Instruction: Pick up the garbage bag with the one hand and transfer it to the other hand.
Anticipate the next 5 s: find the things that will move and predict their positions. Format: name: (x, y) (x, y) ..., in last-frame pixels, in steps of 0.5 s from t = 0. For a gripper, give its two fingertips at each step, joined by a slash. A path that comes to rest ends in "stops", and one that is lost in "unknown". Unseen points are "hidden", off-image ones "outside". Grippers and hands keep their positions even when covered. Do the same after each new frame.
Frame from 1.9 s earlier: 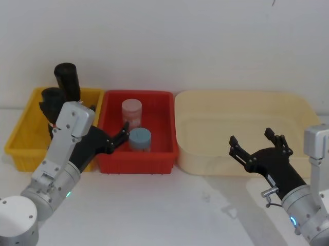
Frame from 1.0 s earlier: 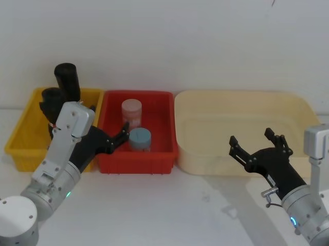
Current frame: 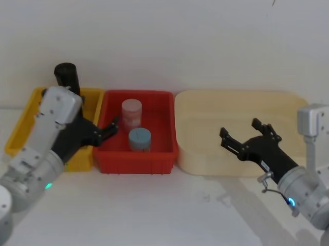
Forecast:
robot's left gripper: (90, 98)/(122, 119) (51, 102)/(84, 123) (27, 108)/(60, 124) (33, 108)/(64, 120) (55, 104)/(83, 115) (62, 98)/(89, 108) (63, 95)/(90, 105) stops
robot's right gripper: (222, 129)/(253, 119) (205, 115)/(232, 102) (195, 103)/(219, 90) (187, 101)/(211, 89) (184, 98)/(208, 85) (183, 100)/(207, 86) (172, 113)/(193, 98) (157, 123)/(177, 107) (142, 131)/(161, 114) (131, 137)/(150, 118) (125, 140)/(144, 121)

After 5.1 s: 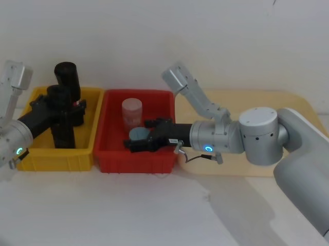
robot's right gripper: (124, 141)/(143, 121) (122, 142)/(141, 123) (123, 140)/(142, 121) (123, 136)/(142, 116) (125, 135)/(145, 116) (130, 137)/(149, 118) (127, 143)/(146, 123) (126, 146)/(144, 126) (129, 143)/(141, 130) stops

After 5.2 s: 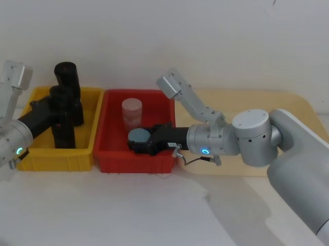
black garbage bag roll: (63, 118) (63, 118) (66, 97) (70, 76) (98, 58) (137, 56) (183, 54) (214, 51) (222, 52) (224, 52) (225, 52)
toothpick jar with blue lid: (139, 142) (139, 142) (147, 125) (155, 107) (198, 95) (234, 106) (236, 136) stops
robot's left gripper: (70, 96)/(84, 101) (71, 96)/(83, 100) (72, 88)/(83, 92) (79, 49)/(91, 54) (111, 33)/(122, 39) (152, 32)/(162, 39) (206, 29)/(214, 34) (235, 28)/(243, 33) (242, 28)/(251, 34) (245, 29)/(253, 34) (245, 29)/(254, 34)
robot's right gripper: (129, 142)/(141, 129) (129, 142)/(141, 129) (130, 135)/(142, 122) (144, 101)/(158, 87) (188, 90)/(204, 77) (225, 100)/(242, 88) (232, 104)/(257, 88) (229, 102)/(255, 84) (221, 86)/(249, 68) (215, 71)/(243, 56) (210, 64)/(238, 53)

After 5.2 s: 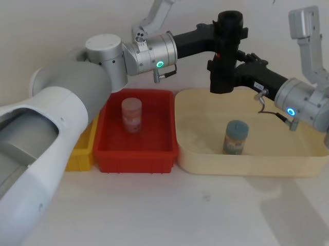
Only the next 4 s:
black garbage bag roll: (226, 52) (226, 52) (226, 52) (227, 51) (231, 51) (244, 60) (260, 82) (260, 117) (258, 140)
robot's left gripper: (245, 29)/(254, 34) (246, 29)/(254, 34) (246, 29)/(254, 34) (246, 29)/(254, 34) (242, 26)/(259, 37) (239, 25)/(261, 39) stops
robot's right gripper: (209, 61)/(236, 51) (206, 55)/(233, 46) (211, 51)/(226, 46) (211, 50)/(226, 45) (213, 50)/(228, 45) (234, 51)/(249, 48) (254, 59)/(270, 57) (255, 62)/(283, 59) (256, 63)/(285, 61)

